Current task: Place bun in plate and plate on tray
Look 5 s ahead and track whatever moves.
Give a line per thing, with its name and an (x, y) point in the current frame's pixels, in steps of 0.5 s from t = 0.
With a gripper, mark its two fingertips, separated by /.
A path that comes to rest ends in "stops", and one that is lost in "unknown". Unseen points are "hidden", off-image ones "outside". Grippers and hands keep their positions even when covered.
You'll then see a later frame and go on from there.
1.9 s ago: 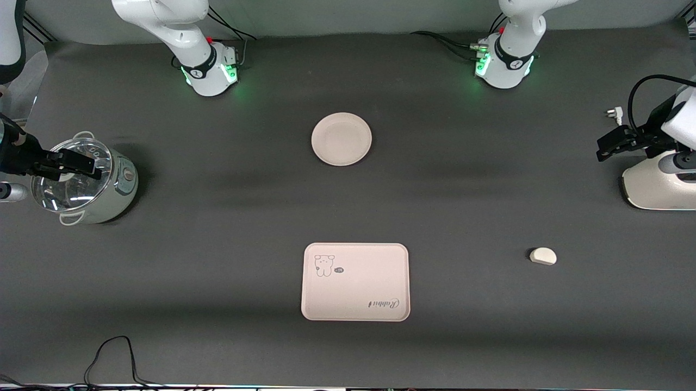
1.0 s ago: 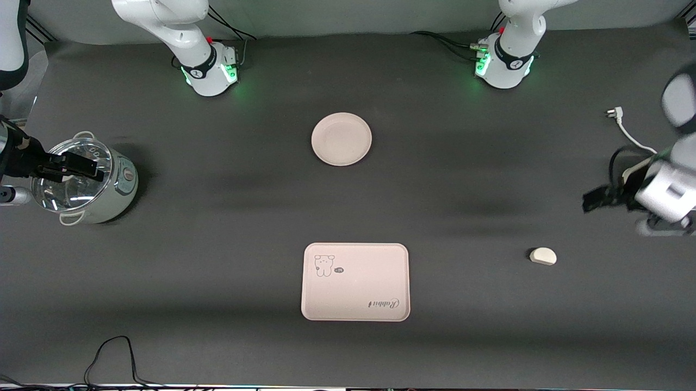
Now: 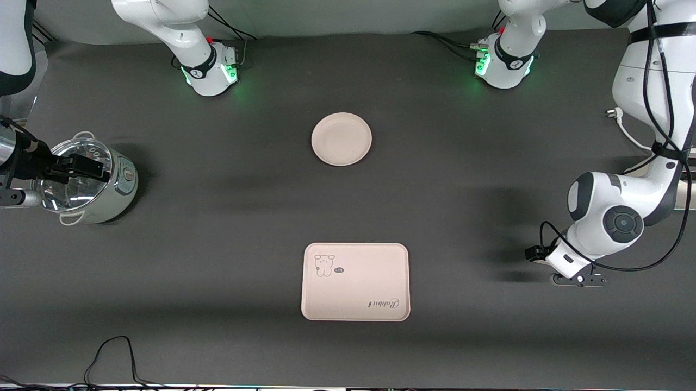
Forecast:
white bun: (543, 256) hidden hidden hidden hidden hidden hidden hidden hidden hidden (358, 137)
robot's left gripper: (532, 258)/(563, 259) (532, 257)/(561, 258) (539, 258)/(548, 258) (519, 224)/(529, 222) (412, 155)/(422, 152) (346, 139)/(356, 135) (341, 142)/(352, 137) (337, 145)/(361, 133) (371, 165)/(400, 149) (478, 173)/(518, 158) (574, 172)/(618, 167)
robot's right gripper: (70, 180)/(107, 178) (107, 184)/(143, 183) (152, 194)/(186, 196) (171, 205)/(201, 210) (183, 207)/(209, 210) (194, 192)/(218, 192) (212, 162)/(234, 159) (252, 155)/(274, 152) (284, 154)/(306, 152) (299, 152)/(318, 148) (303, 147)/(321, 143)

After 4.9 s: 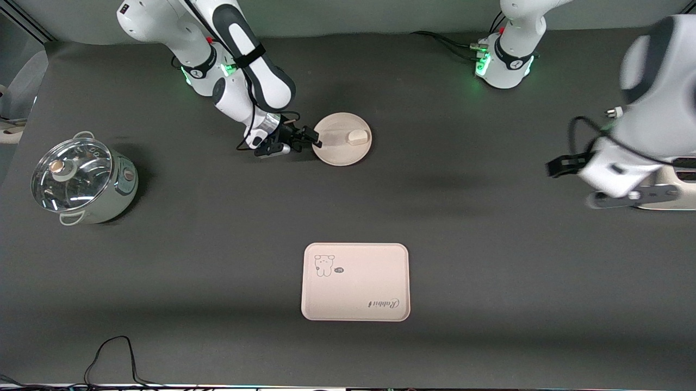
white bun: (358, 137) (358, 137) (339, 145) (331, 153) (332, 165) (335, 188) (338, 211) (339, 247) (343, 268) (347, 282) (352, 295)
round cream plate: (341, 139) (341, 139) (344, 140) (344, 145) (342, 155) (343, 176) (346, 198) (346, 232) (351, 253) (356, 267) (361, 282)
robot's left gripper: (554, 173)/(599, 168) (607, 180)/(649, 174) (620, 177)/(664, 172) (615, 181)/(659, 176) (601, 185)/(646, 180) (600, 185)/(645, 181) (594, 188)/(639, 187) (588, 190)/(631, 190) stops
robot's right gripper: (301, 149)/(319, 145) (311, 142)/(322, 140) (316, 141)/(317, 141) (316, 142)/(317, 142) (310, 156)/(311, 156) (313, 177)/(314, 177) (314, 198)/(315, 198) (305, 231)/(306, 230) (307, 275)/(308, 275) (318, 281)/(319, 281) (326, 279)/(327, 279)

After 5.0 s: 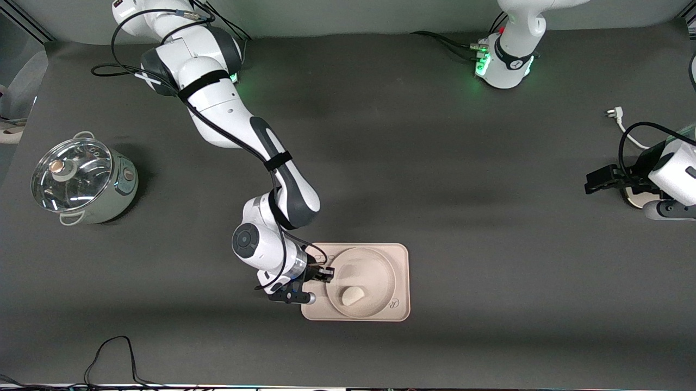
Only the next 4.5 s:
robot's right gripper: (326, 279)/(327, 279) (314, 280)/(330, 281) (277, 279)/(307, 279) (223, 242)/(256, 238) (166, 202)/(203, 197) (126, 197)/(166, 194) (101, 197)/(140, 196) (92, 187)/(133, 183) (93, 185)/(135, 180) (90, 182)/(130, 177)

